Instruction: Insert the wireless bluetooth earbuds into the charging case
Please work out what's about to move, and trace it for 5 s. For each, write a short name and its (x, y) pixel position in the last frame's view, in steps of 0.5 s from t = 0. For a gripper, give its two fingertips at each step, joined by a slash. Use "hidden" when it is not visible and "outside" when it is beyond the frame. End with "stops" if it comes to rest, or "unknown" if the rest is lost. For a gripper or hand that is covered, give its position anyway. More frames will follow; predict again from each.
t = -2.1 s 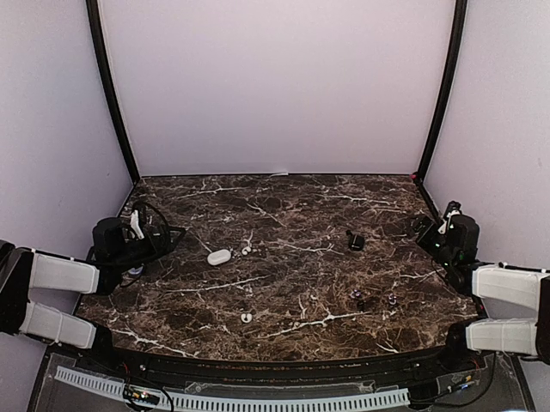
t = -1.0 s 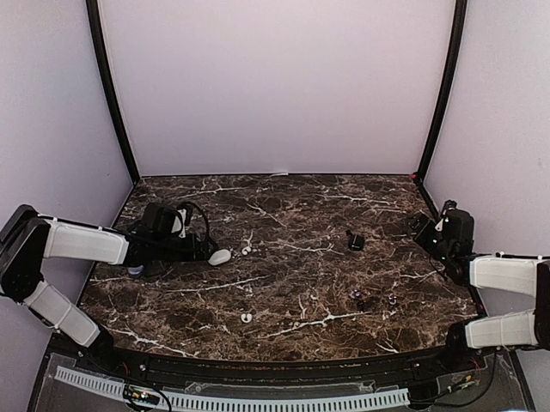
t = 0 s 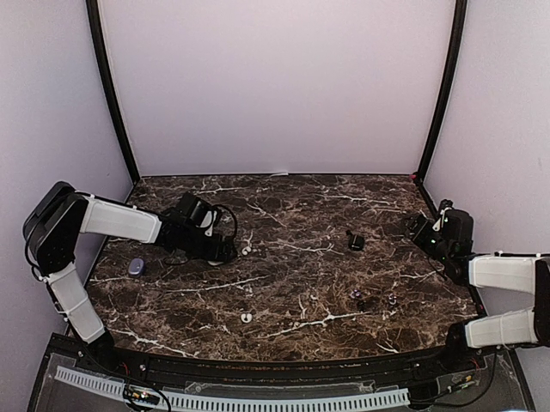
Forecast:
robot's left gripper: (210, 253)/(236, 255) (217, 255)/(239, 259) (219, 258)/(236, 265) (215, 263)/(234, 272) (220, 263)/(233, 271) (230, 250)/(242, 264) (236, 251)/(244, 267) (227, 241)/(246, 267) (208, 259)/(239, 265) (212, 264)/(233, 268) (218, 261)/(229, 265)
robot's right gripper: (403, 218)/(423, 235) (403, 219)/(422, 235) (401, 219)/(421, 235) (399, 219)/(418, 234) (387, 217)/(404, 229) (372, 194)/(383, 199) (335, 231)/(346, 231) (291, 263)/(305, 260) (295, 254)/(313, 251) (301, 255)/(320, 253) (300, 256)/(319, 254)

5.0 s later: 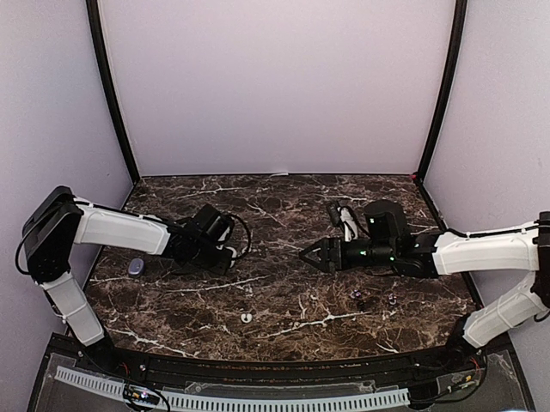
white charging case: (226, 256) hidden hidden hidden hidden hidden (249, 249) (254, 257) (258, 266) (265, 264) (274, 259)
robot's left gripper: (218, 260)/(229, 264) (215, 243)/(236, 254) (212, 256)/(233, 263) (214, 258)/(231, 264) (217, 258)/(231, 263) (219, 258)/(231, 263) (248, 253)/(257, 265) (250, 254)/(258, 269) (254, 262)/(261, 278) (248, 251)/(264, 280) (223, 242)/(239, 256)
robot's right gripper: (300, 256)/(318, 254) (289, 261)/(306, 260) (289, 258)/(306, 258) (289, 258)/(306, 258) (289, 258)/(306, 258) (289, 258)/(306, 258) (278, 259)/(294, 260) (268, 256)/(280, 258) (262, 262)/(268, 263) (265, 264)/(268, 264) (281, 253)/(284, 252)

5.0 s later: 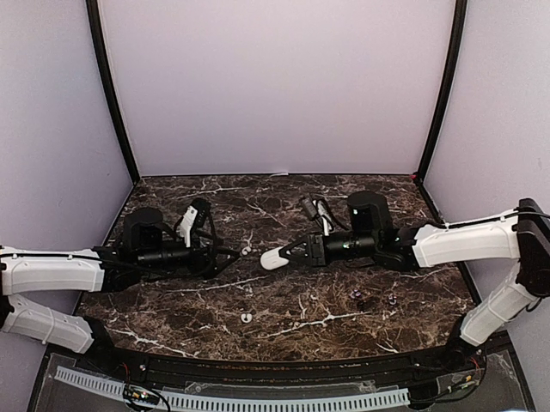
white charging case: (275, 258) (278, 257) (279, 253) (274, 241) (265, 235) (259, 230) (259, 228) (259, 230) (259, 232) (257, 233) (254, 238)
robot's left gripper: (223, 242)/(239, 256) (244, 257)/(244, 265) (251, 255)/(248, 266) (245, 238)/(242, 251) (252, 241)/(249, 251) (253, 236)/(250, 247) (249, 234)/(241, 248) (251, 238)/(243, 246) (253, 236)/(249, 242) stops
robot's right gripper: (281, 253)/(284, 252) (288, 253)/(289, 250) (290, 252)/(291, 249) (287, 240)/(288, 236) (277, 235)/(277, 230) (269, 234)/(270, 229) (285, 213)/(286, 210) (289, 211)/(290, 208) (271, 233)/(272, 229) (269, 234)/(270, 230) (266, 238)/(267, 234)

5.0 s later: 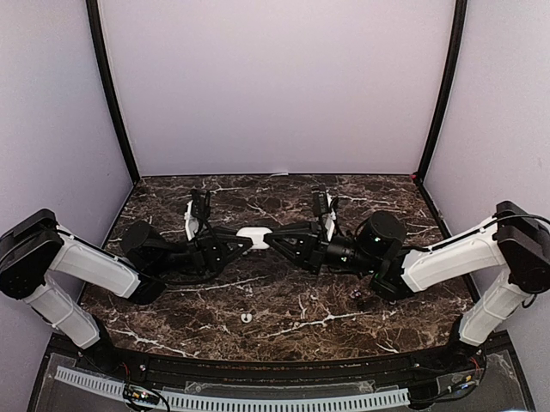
white charging case: (254, 238) (253, 250) (251, 264) (252, 270) (254, 273) (255, 273) (255, 277) (254, 277) (254, 275) (254, 272) (253, 271)
robot's left gripper: (253, 237)/(250, 242) (252, 241)/(250, 246) (249, 262)/(247, 271) (250, 270)/(248, 279) (251, 269)/(250, 278) (251, 272)/(250, 281) (251, 275)/(250, 283) (252, 275)/(250, 283) (252, 273)/(251, 281) (254, 266)/(252, 282) (254, 271)/(253, 279)
robot's right gripper: (266, 238)/(267, 234) (269, 239)/(272, 229) (260, 263)/(263, 247) (260, 274)/(262, 259) (257, 278)/(260, 264) (268, 257)/(272, 249) (270, 268)/(274, 254) (263, 285)/(266, 272) (264, 286)/(264, 280) (263, 282)/(264, 277) (263, 282)/(264, 276)

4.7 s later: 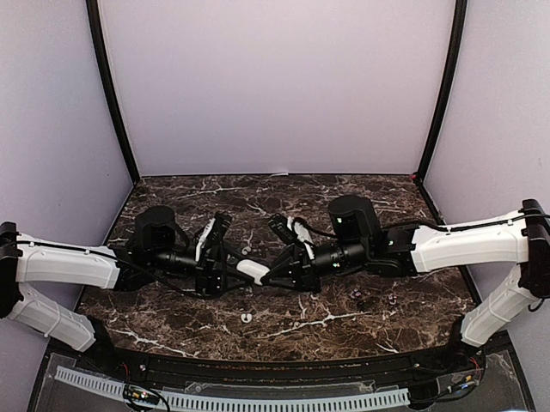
white charging case: (253, 271) (253, 270) (254, 268) (255, 267) (256, 265) (249, 254) (225, 233) (212, 230) (201, 229) (190, 228) (188, 227)
robot's left gripper: (254, 267)/(252, 281) (255, 268)/(253, 283) (255, 271)/(254, 278) (255, 271)/(254, 278) (255, 272)/(253, 280) (250, 265)/(250, 272) (224, 241)/(228, 246) (196, 235)/(202, 237) (188, 234)/(194, 236) stops
robot's right gripper: (263, 282)/(264, 276) (263, 281)/(264, 276) (264, 279)/(265, 273) (263, 279)/(266, 265) (271, 262)/(275, 253) (280, 255)/(285, 247) (272, 260)/(278, 254) (253, 251)/(260, 247) (247, 249)/(255, 245) (246, 249)/(253, 246) (244, 250)/(249, 247)

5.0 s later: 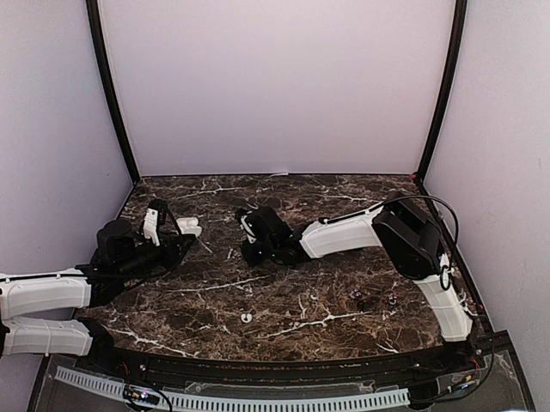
white charging case: (188, 227) (191, 229) (203, 237) (218, 255) (228, 267) (226, 264) (226, 264) (227, 267) (231, 273) (232, 293) (231, 313)
white earbud: hidden (258, 262) (285, 274) (276, 273) (260, 269) (251, 264) (247, 259) (262, 293) (279, 288) (283, 283) (283, 283)
robot's left gripper: (187, 235)/(193, 237) (188, 235)/(194, 237) (195, 236)/(200, 239) (221, 255)/(223, 262) (228, 272)/(230, 282) (226, 265)/(229, 276) (226, 265)/(229, 276) (226, 268)/(229, 280) (230, 275)/(232, 286) (236, 289)/(236, 300) (231, 314)/(229, 326)
robot's right gripper: (244, 250)/(249, 247) (260, 262)/(262, 261) (285, 271)/(287, 270) (280, 269)/(281, 268) (264, 269)/(265, 267) (258, 263)/(259, 262) (244, 262)/(246, 261) (265, 258)/(265, 258) (302, 247)/(302, 247) (291, 282)/(298, 272) (287, 295)/(292, 283)

